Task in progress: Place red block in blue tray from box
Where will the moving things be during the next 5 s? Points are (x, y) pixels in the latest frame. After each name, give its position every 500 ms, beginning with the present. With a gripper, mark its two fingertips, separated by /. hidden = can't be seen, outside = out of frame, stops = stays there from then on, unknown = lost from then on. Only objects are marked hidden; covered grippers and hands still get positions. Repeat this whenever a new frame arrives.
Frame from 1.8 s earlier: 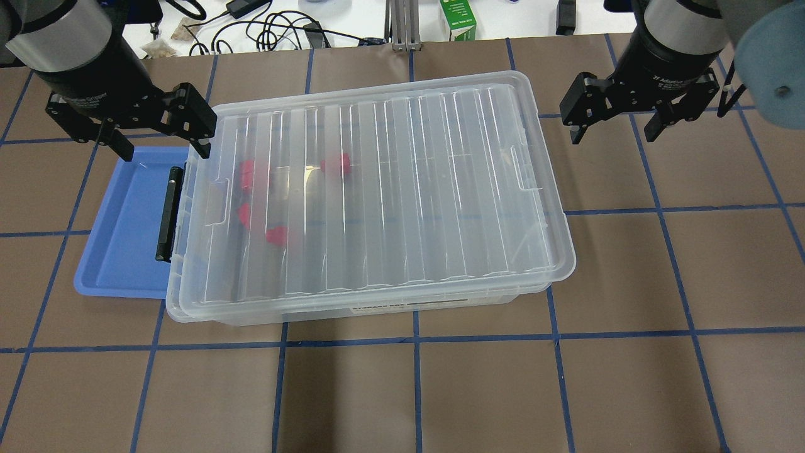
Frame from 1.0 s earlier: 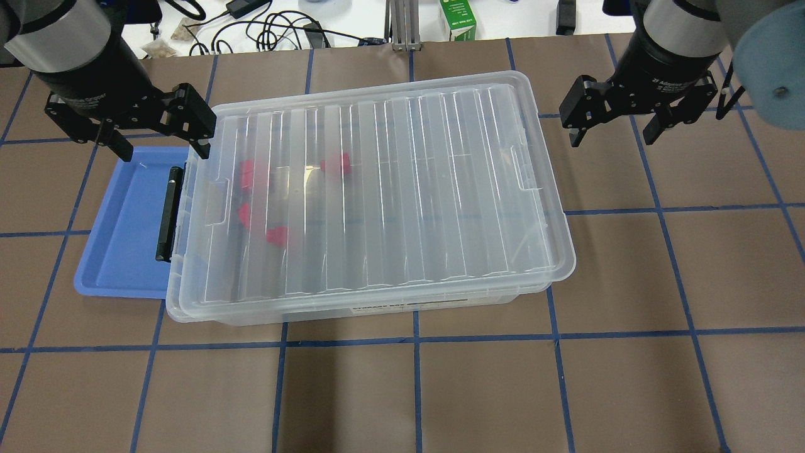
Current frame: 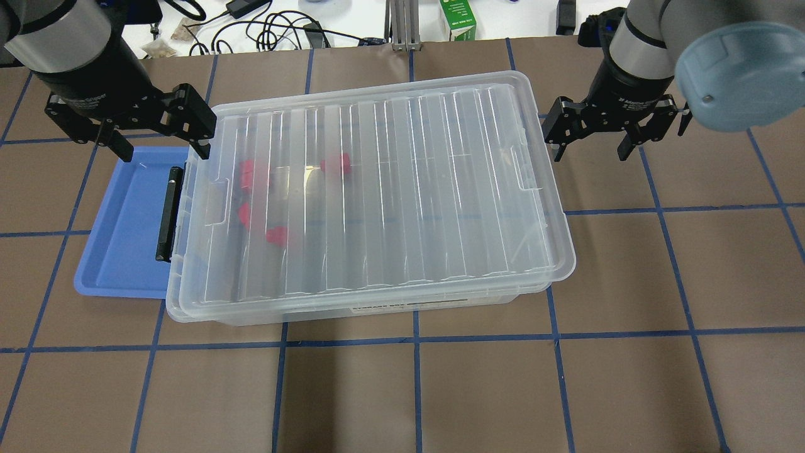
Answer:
clear plastic box lid: (369, 189) (369, 189) (369, 189) (369, 189) (397, 187) (425, 185) (446, 183) (468, 181) (469, 181) (471, 181) (477, 181)
robot's left gripper: (134, 156)/(204, 153) (133, 156)/(204, 153) (133, 157)/(204, 154) (133, 157)/(204, 154) (133, 156)/(204, 153) (133, 156)/(204, 153) (133, 157)/(204, 153) (134, 157)/(205, 154) (135, 158)/(205, 154) (141, 164)/(210, 145) (199, 202)/(244, 158)
robot's right gripper: (556, 157)/(615, 156) (537, 158)/(591, 156) (534, 164)/(586, 162) (536, 165)/(588, 162) (554, 160)/(606, 156) (586, 152)/(639, 149) (615, 147)/(668, 145) (633, 137)/(688, 134) (639, 137)/(694, 132) (634, 140)/(689, 134) (631, 148)/(684, 143)

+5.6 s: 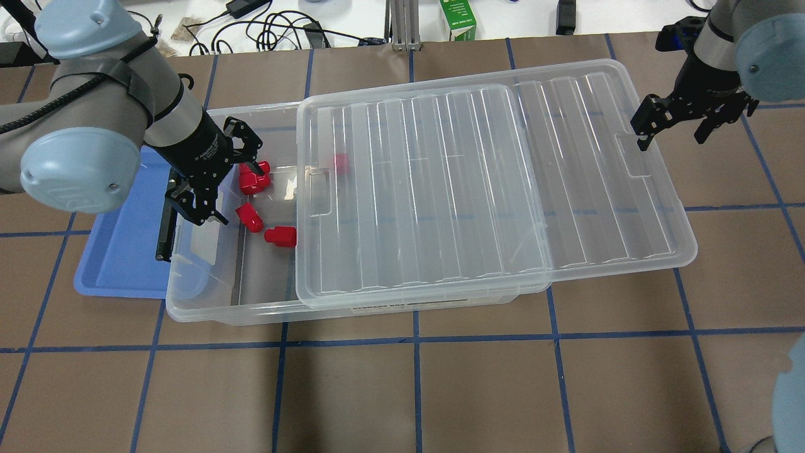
red block: (280, 237) (280, 237) (280, 237) (280, 237) (280, 237) (280, 237) (284, 235) (281, 224) (262, 200) (223, 177) (157, 185)
robot's left gripper: (226, 220)/(258, 176) (238, 229)/(266, 185) (248, 232)/(275, 191) (257, 246)/(283, 207) (265, 254)/(289, 216) (271, 256)/(293, 219) (279, 253)/(295, 227) (281, 238)/(290, 224) (267, 220)/(278, 205) (224, 183)/(240, 169) (123, 177)/(143, 168)
robot's right gripper: (643, 146)/(696, 139) (653, 146)/(706, 141) (654, 146)/(707, 140) (662, 133)/(718, 127) (683, 119)/(746, 113) (665, 122)/(730, 115) (656, 126)/(720, 119) stops

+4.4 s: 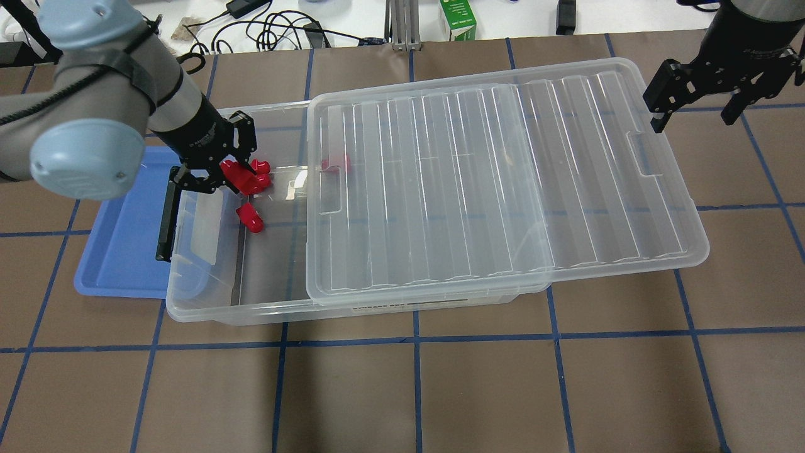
clear plastic box lid: (496, 177) (496, 177) (496, 177) (496, 177) (496, 177) (496, 177) (496, 177) (496, 177) (495, 177) (491, 179) (479, 181)
red block: (238, 175) (172, 183) (112, 192) (123, 207) (135, 221) (146, 234) stops
robot's left gripper: (239, 192)/(253, 177) (139, 173)/(158, 162) (110, 198)/(128, 195) (134, 225)/(150, 225) (105, 220)/(146, 221) (55, 179)/(112, 176) (128, 168)/(200, 162) (155, 162)/(226, 158) (155, 155)/(226, 151) (131, 141)/(202, 135) (130, 144)/(200, 136)
robot's right gripper: (657, 128)/(723, 121) (657, 127)/(723, 119) (656, 130)/(721, 123) (656, 132)/(721, 125) (656, 132)/(721, 124) (680, 130)/(741, 122) (691, 130)/(748, 123) (684, 139)/(736, 131) (676, 155)/(727, 147) (672, 162)/(723, 155) (662, 163)/(714, 159)

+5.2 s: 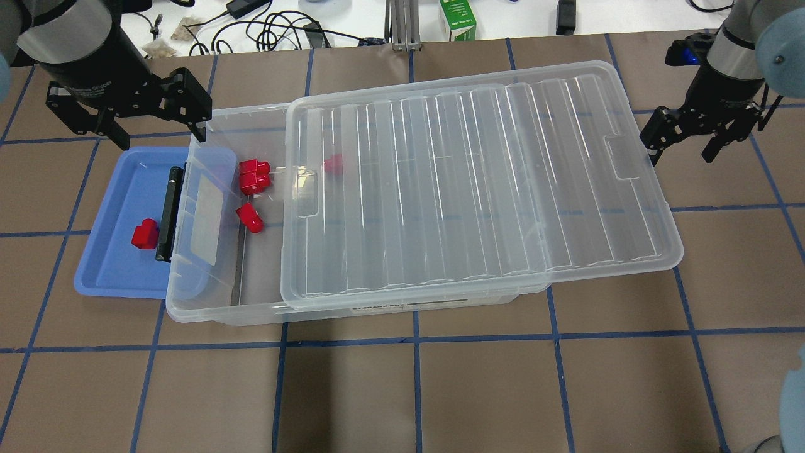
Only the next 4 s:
clear plastic box lid: (472, 181) (437, 185) (406, 188) (391, 189) (383, 189) (376, 190) stops
robot's right gripper: (651, 163)/(704, 158) (618, 160)/(672, 158) (589, 162)/(643, 160) (572, 164)/(626, 162) (563, 165)/(617, 164) (563, 153)/(618, 152) (585, 118)/(649, 117) (580, 129)/(649, 126) (583, 151)/(654, 147)

